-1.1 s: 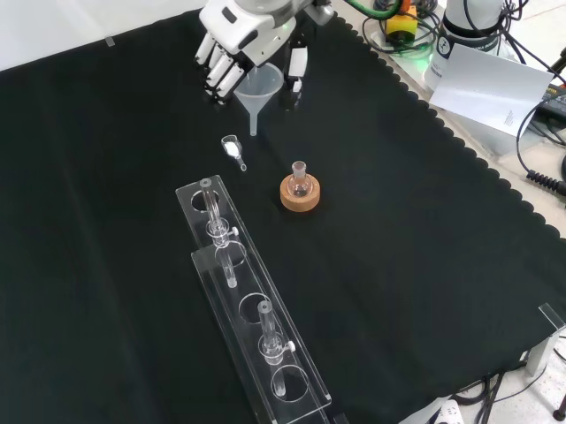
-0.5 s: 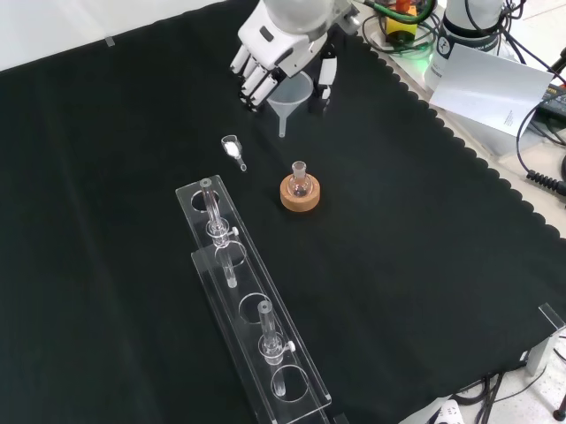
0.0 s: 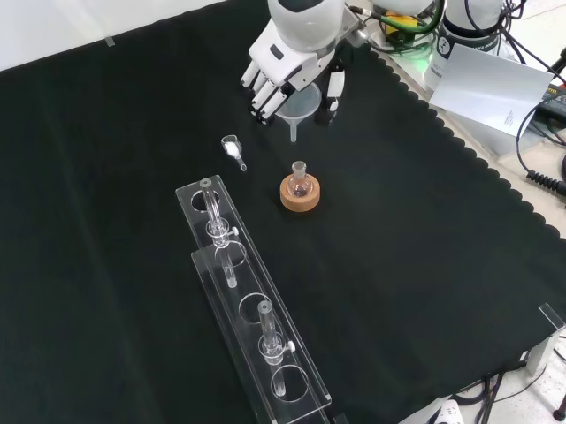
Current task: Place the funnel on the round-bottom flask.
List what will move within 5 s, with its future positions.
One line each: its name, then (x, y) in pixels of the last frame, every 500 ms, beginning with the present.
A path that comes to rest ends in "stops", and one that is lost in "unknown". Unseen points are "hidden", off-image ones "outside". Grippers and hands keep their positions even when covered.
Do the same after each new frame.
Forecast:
translucent plastic funnel: (296, 108) (299, 114) (302, 121) (302, 123) (302, 126) (302, 128) (303, 132) (303, 136) stops
white five-fingered robot hand: (323, 120) (325, 127) (327, 133) (327, 136) (327, 138) (326, 140) (327, 144) (327, 148) stops

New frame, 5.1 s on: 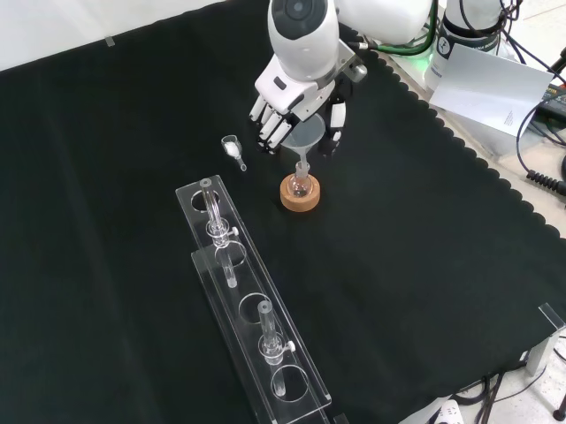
translucent plastic funnel: (303, 138) (302, 137) (300, 140) (298, 141) (298, 143) (298, 144) (298, 145) (297, 146) (296, 148) stops
white five-fingered robot hand: (325, 152) (325, 150) (322, 153) (320, 154) (320, 155) (320, 156) (321, 155) (323, 150) (327, 140) (331, 130) (325, 100)

